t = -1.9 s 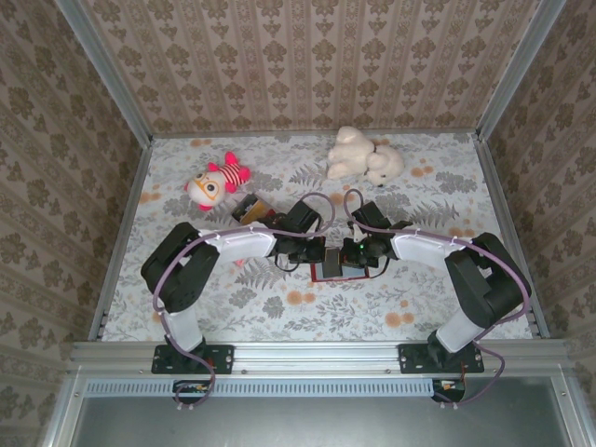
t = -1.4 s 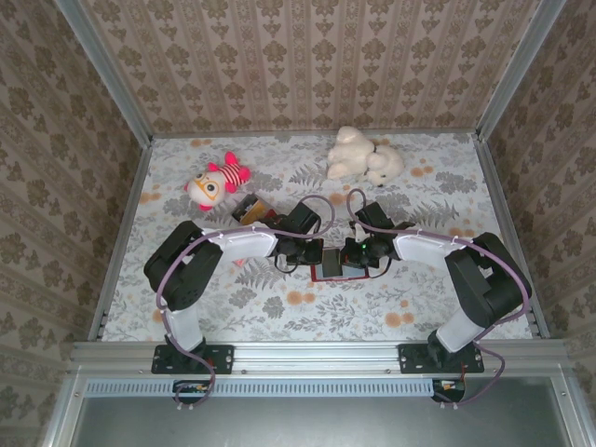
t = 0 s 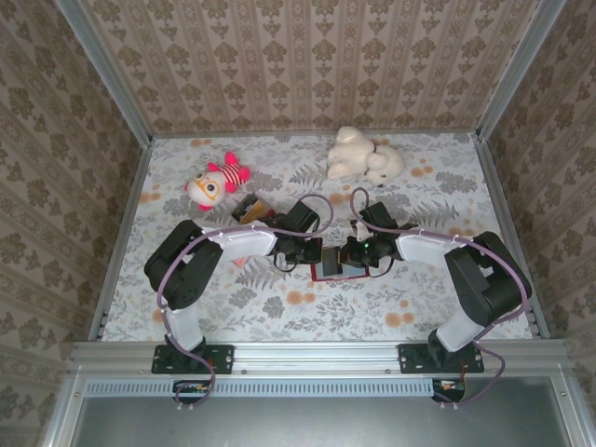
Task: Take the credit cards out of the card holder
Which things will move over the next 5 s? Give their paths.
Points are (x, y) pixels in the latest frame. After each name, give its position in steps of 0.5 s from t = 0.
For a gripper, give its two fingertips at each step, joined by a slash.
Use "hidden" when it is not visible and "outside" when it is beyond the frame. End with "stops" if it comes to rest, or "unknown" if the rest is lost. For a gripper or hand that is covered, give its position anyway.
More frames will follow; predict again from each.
black credit card: (332, 261) (342, 256) (345, 248) (337, 232) (331, 221) (323, 219) (297, 213) (263, 202) (229, 192) (235, 197) (240, 203)
robot's left gripper: (316, 259)/(316, 259) (316, 258)/(316, 258) (308, 244)/(318, 242) (306, 237)/(320, 230) (323, 226)/(328, 221) (325, 220)/(325, 220) (278, 212)/(278, 212) (222, 188)/(222, 188) (227, 192)/(227, 192) (242, 202)/(242, 202) (241, 203)/(241, 203)
robot's right gripper: (341, 261)/(341, 261) (349, 256)/(349, 256) (353, 247)/(353, 247) (344, 233)/(344, 233) (339, 223)/(339, 223) (339, 222)/(340, 225) (343, 213)/(363, 226) (337, 213)/(362, 228) (332, 217)/(356, 232) stops

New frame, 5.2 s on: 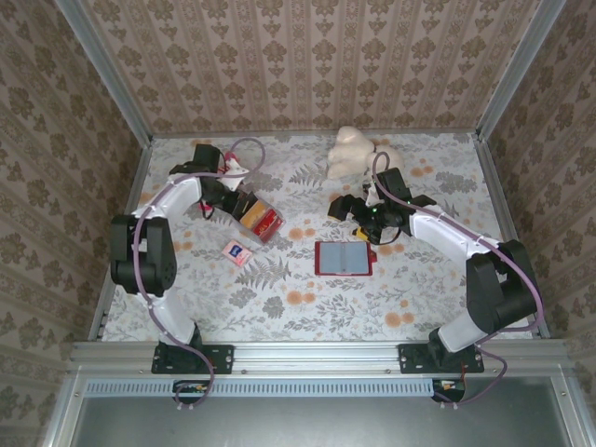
robot's left gripper: (243, 207)/(243, 207) (243, 208)/(243, 208) (238, 201)/(246, 204) (218, 186)/(241, 188) (218, 209)/(246, 204) (242, 218)/(266, 212) (261, 228)/(283, 221) (286, 244)/(299, 239) (282, 243)/(296, 238) stops
robot's right gripper: (330, 216)/(353, 232) (329, 217)/(351, 233) (329, 217)/(351, 233) (316, 232)/(343, 236) (324, 257)/(354, 255) (330, 261)/(357, 258) (339, 258)/(357, 258) (337, 258)/(357, 257) (324, 256)/(351, 253) (320, 261)/(348, 258) (332, 259)/(344, 258)

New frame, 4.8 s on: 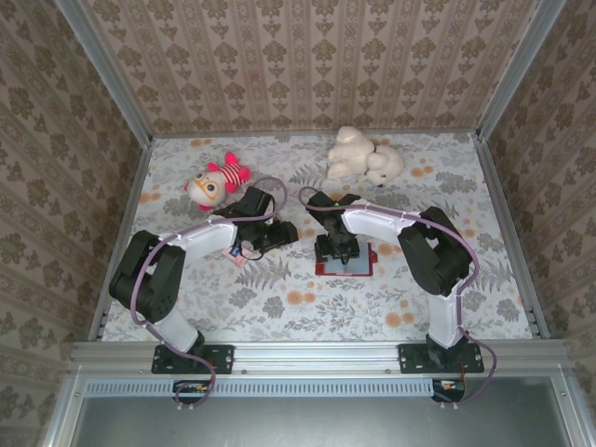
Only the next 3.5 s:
robot's left gripper: (279, 245)/(294, 239) (278, 246)/(294, 240) (247, 221)/(272, 216) (173, 215)/(207, 204) (156, 221)/(190, 213) (180, 215)/(213, 215) (182, 214)/(214, 215) (178, 213)/(210, 212)
robot's right gripper: (326, 260)/(346, 258) (335, 258)/(343, 258) (321, 230)/(350, 230) (382, 192)/(418, 200) (415, 213)/(450, 220) (413, 213)/(447, 218) (403, 209)/(435, 211) (401, 205)/(433, 207)

